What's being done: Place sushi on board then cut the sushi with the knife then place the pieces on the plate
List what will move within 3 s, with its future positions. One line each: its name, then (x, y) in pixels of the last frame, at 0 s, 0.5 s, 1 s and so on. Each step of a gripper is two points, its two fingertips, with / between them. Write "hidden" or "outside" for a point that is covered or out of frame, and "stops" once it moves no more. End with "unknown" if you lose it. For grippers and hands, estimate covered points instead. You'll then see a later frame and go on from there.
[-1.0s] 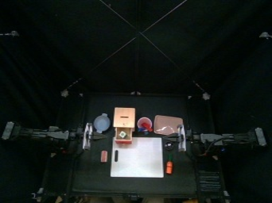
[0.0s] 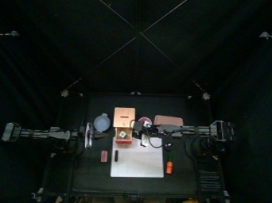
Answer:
left gripper: (108, 136)/(108, 135) (108, 133)/(108, 132) (107, 131)/(107, 129) (107, 130)/(107, 129) (107, 129)/(107, 128) (107, 129)/(107, 128) (106, 126)/(106, 125)
right gripper: (139, 134)/(139, 139) (132, 133)/(130, 139) (126, 132)/(121, 138) (126, 133)/(121, 138) (125, 133)/(121, 137) (129, 133)/(125, 138) (148, 141)/(147, 146)

